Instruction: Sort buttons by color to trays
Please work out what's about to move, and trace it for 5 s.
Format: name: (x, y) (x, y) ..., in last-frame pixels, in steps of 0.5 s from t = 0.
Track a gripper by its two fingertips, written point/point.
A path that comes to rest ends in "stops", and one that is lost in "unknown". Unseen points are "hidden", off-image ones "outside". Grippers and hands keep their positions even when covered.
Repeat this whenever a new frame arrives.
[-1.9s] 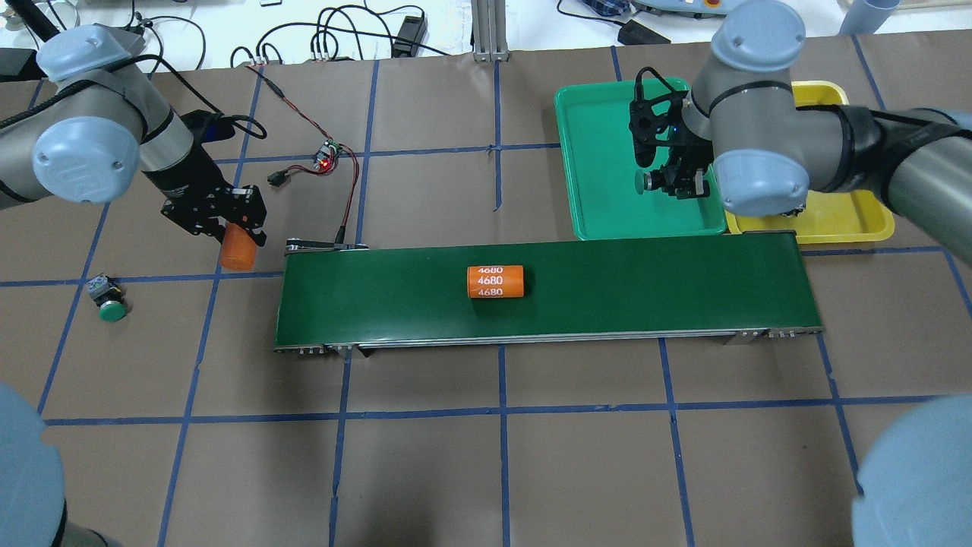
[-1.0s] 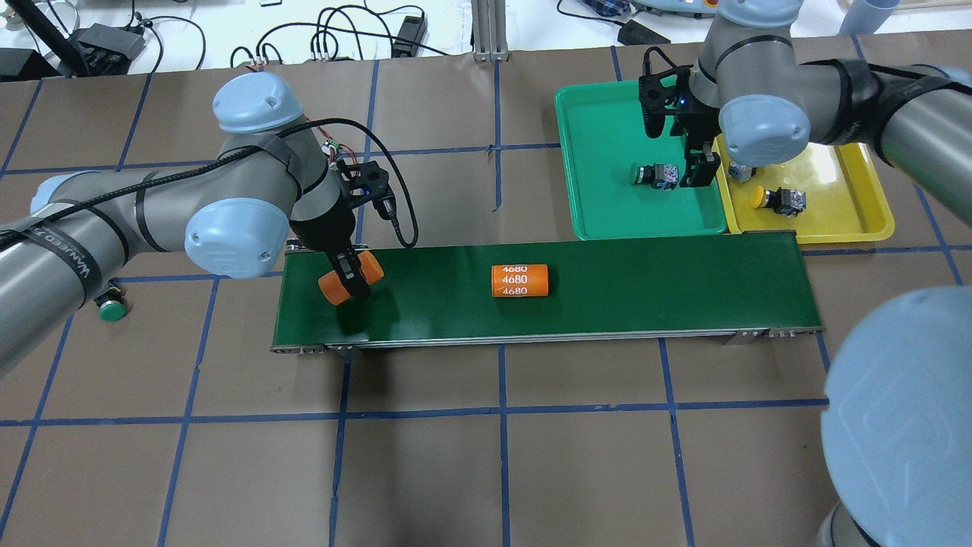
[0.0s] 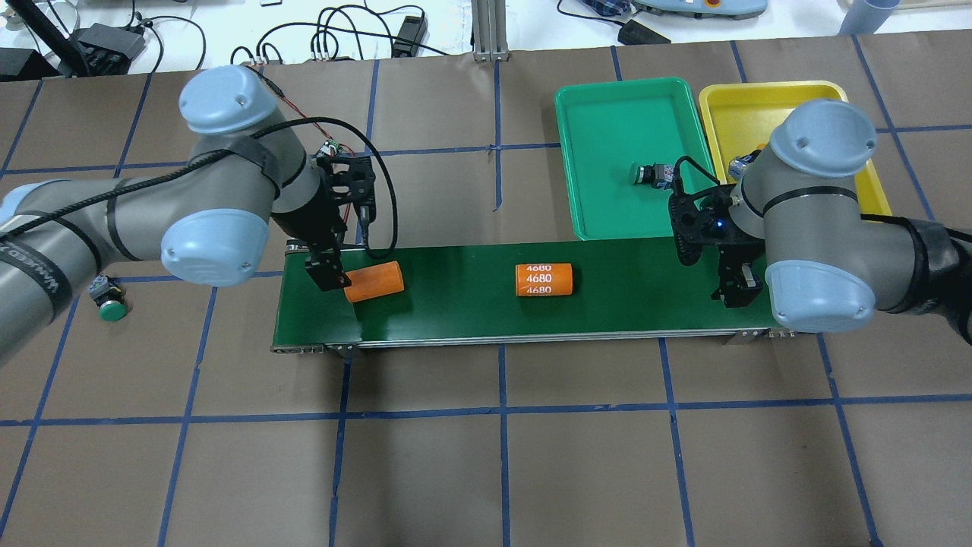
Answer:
plain orange cylinder: (374, 283) (385, 284) (396, 284) (409, 284) (421, 284) (434, 284) (446, 283) (458, 282) (470, 281) (483, 281) (496, 280)
orange cylinder marked 4680: (544, 280) (556, 280) (568, 278) (581, 278) (593, 278) (605, 277) (617, 277) (630, 277) (642, 276) (656, 275) (668, 275)
green push button: (106, 298) (106, 298) (106, 298) (106, 298) (106, 297) (106, 292) (106, 287) (110, 279) (136, 261) (211, 250) (294, 253)
robot's left gripper: (342, 236)/(346, 286) (227, 217)/(237, 262) (142, 237)/(175, 264) (85, 266)/(132, 274) (71, 298)/(121, 294) (80, 308)/(128, 298) (103, 303)/(127, 298) (102, 283)/(126, 281) (134, 262)/(155, 269) (207, 248)/(221, 267) (301, 245)/(305, 269)
robot's right gripper: (717, 293)/(704, 238) (712, 297)/(700, 242) (711, 296)/(700, 241) (712, 286)/(702, 232) (713, 277)/(703, 223) (712, 285)/(700, 232) (708, 295)/(696, 242) (702, 297)/(690, 244) (701, 296)/(689, 243) (694, 296)/(684, 244) (684, 298)/(675, 245)

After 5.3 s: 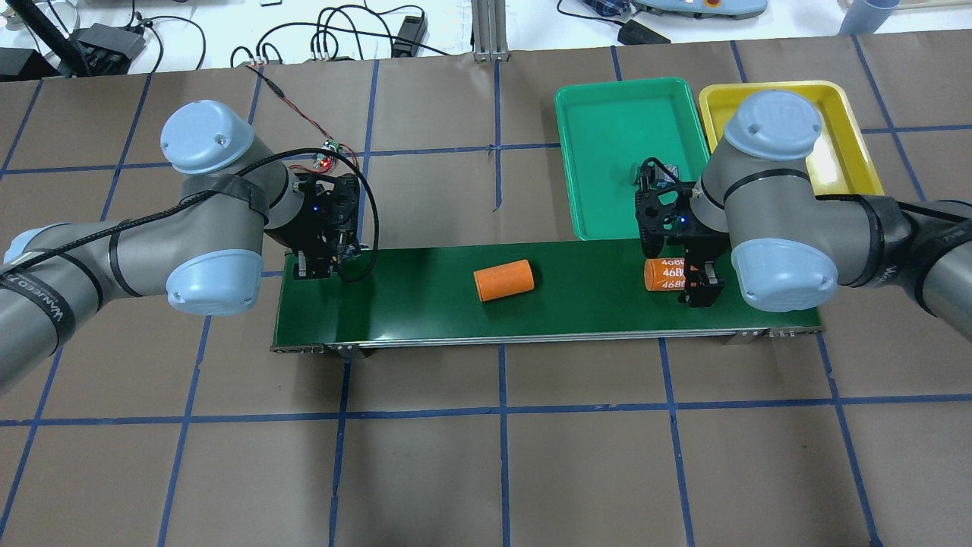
plain orange cylinder: (503, 280) (515, 280) (527, 280) (540, 279) (552, 278) (564, 278) (577, 278) (590, 277) (603, 277) (616, 277) (630, 276)
orange cylinder marked 4680: (676, 275) (689, 274) (701, 273) (714, 273) (727, 272) (740, 272) (753, 272) (765, 270) (776, 270) hidden (814, 270)
green push button: (328, 257) (346, 274) (363, 290) (376, 290) (386, 290) (398, 290) (410, 290) (422, 290) (436, 289) (449, 289) (462, 288)
robot's left gripper: (337, 244)/(335, 269) (353, 270)/(350, 296) (351, 262)/(348, 308) (330, 243)/(339, 297) (297, 248)/(337, 287) (249, 234)/(313, 250) (217, 218)/(294, 221) (213, 215)/(293, 211) (214, 186)/(292, 178) stops
robot's right gripper: (683, 298)/(674, 245) (683, 299)/(673, 248) (682, 299)/(673, 247) (684, 298)/(675, 246) (692, 281)/(683, 226) (692, 288)/(682, 234) (688, 292)/(678, 239) stops

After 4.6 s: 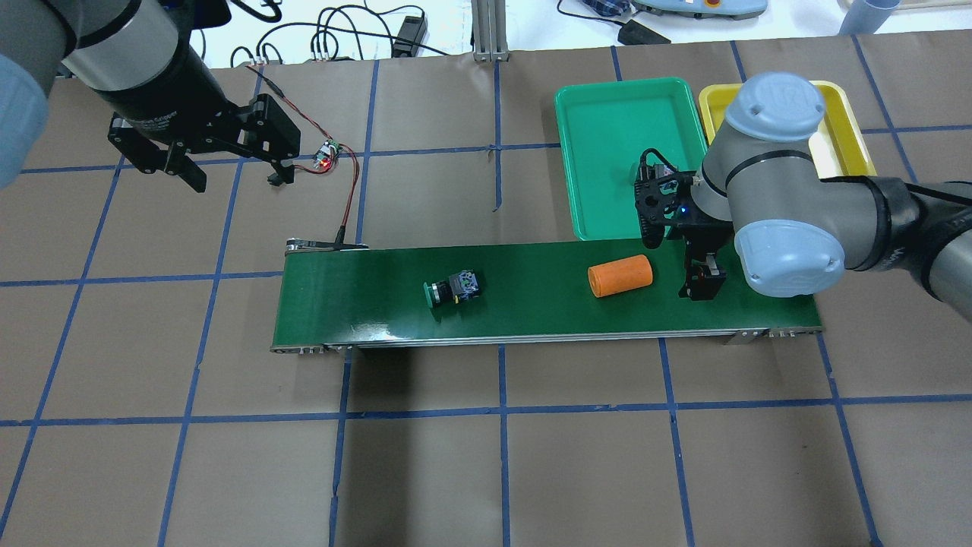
plain orange cylinder: (620, 277) (634, 275) (646, 275) (660, 275) (673, 274) (686, 273) (699, 273) (713, 272) (726, 272) hidden hidden
orange cylinder marked 4680: hidden (814, 270) (866, 287) (876, 290) stops
green push button: (453, 289) (465, 287) (479, 287) (492, 287) (505, 286) (519, 286) (531, 286) (544, 285) (558, 284) (571, 284) (584, 284)
robot's right gripper: (684, 293)/(674, 240) (679, 293)/(668, 241) (669, 295)/(659, 243) (661, 294)/(651, 243) (664, 295)/(653, 243) (669, 299)/(657, 246) (669, 301)/(657, 248) (667, 302)/(656, 250) (665, 303)/(655, 251) (663, 305)/(651, 252) (647, 306)/(636, 255)

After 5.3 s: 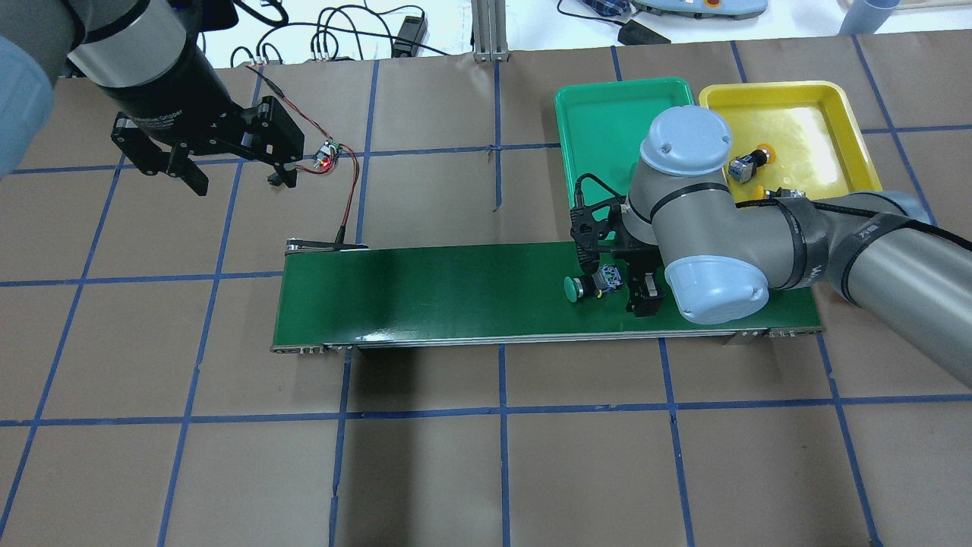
plain orange cylinder: hidden hidden (796, 267) (805, 266) (837, 267) (843, 271) (846, 274) (849, 278) stops
orange cylinder marked 4680: hidden hidden (876, 290) (876, 290) (876, 290) (899, 318) (925, 348) (950, 379) (945, 375) (936, 363) (931, 356)
green push button: (592, 283) (603, 284) (606, 251) (635, 190) (659, 202) stops
robot's right gripper: (633, 307)/(622, 258) (626, 296)/(621, 273) (627, 269)/(623, 246) (654, 203)/(652, 181) (683, 207)/(679, 169) (682, 192)/(691, 142) (664, 183)/(707, 140) (645, 180)/(712, 159) (647, 177)/(720, 165) stops

